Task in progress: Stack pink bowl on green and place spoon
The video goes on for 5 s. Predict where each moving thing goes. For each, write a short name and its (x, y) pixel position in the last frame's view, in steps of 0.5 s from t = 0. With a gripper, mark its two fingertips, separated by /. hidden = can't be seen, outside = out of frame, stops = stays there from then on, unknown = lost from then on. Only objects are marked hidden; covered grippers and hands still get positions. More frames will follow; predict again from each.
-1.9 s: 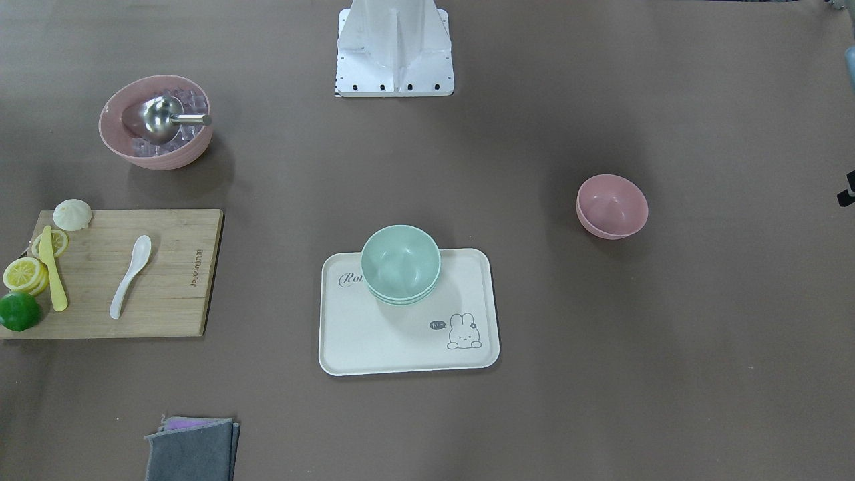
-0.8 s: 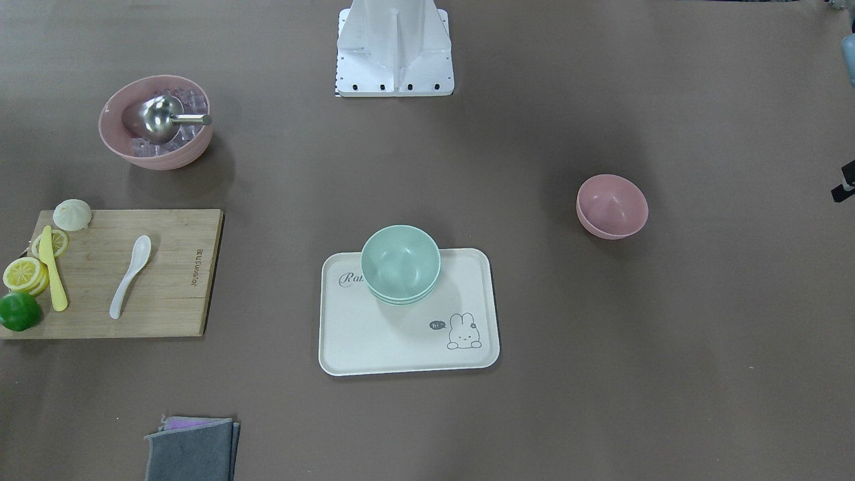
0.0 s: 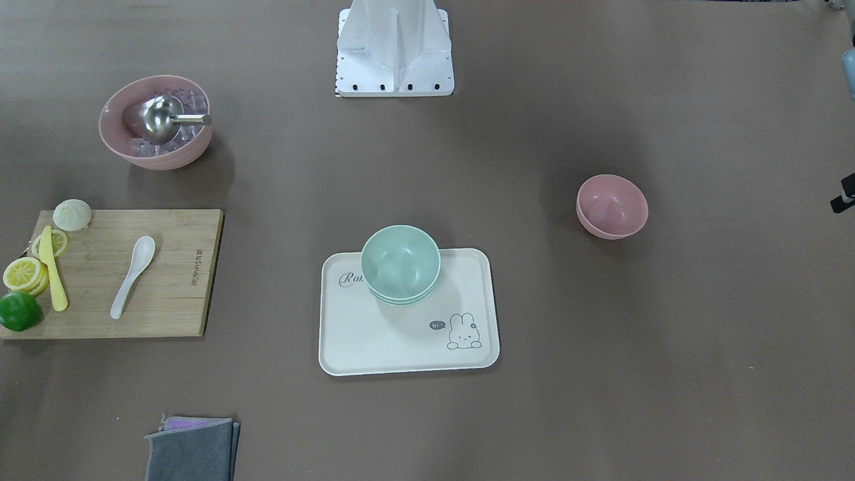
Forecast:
small pink bowl: (612, 206) (612, 206) (612, 206) (612, 206) (604, 205) (568, 203) (526, 207) (469, 221) (412, 235) (395, 248) (399, 261)
robot's left gripper: outside/(837, 210) outside/(814, 213) (754, 221)/(706, 217) (678, 216)/(635, 212) (650, 213)/(616, 209) (605, 208)/(601, 208) (534, 214)/(532, 213) (459, 225)/(457, 225) (433, 239)/(431, 239) (431, 249)/(429, 249) (443, 257)/(408, 252)
robot's right gripper: outside outside (38, 226)/outside (61, 234)/(2, 239) (66, 241)/(6, 246) (78, 255)/(19, 260) (119, 277)/(67, 281) (143, 277)/(95, 278) (148, 277)/(101, 278) (149, 276)/(112, 277) (144, 275)/(133, 276)

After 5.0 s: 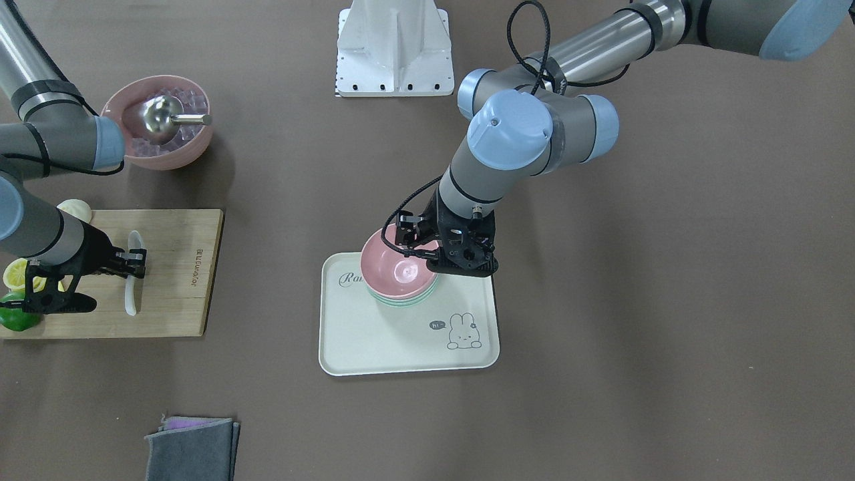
white spoon: (134, 271) (217, 272) (301, 272) (382, 273) (391, 282) stops
robot's left gripper: (443, 257)/(408, 253) (495, 251)/(443, 243) (644, 239)/(596, 227) (691, 235)/(643, 222) (693, 235)/(646, 223) (710, 236)/(662, 225) (802, 230)/(752, 218) outside/(824, 204) outside/(843, 201) stops
robot's right gripper: (144, 275)/(133, 276) (156, 286)/(145, 286) (282, 281)/(271, 279) (391, 281)/(380, 278) (408, 278)/(385, 273) (242, 267)/(196, 259) (1, 278)/outside outside outside outside outside

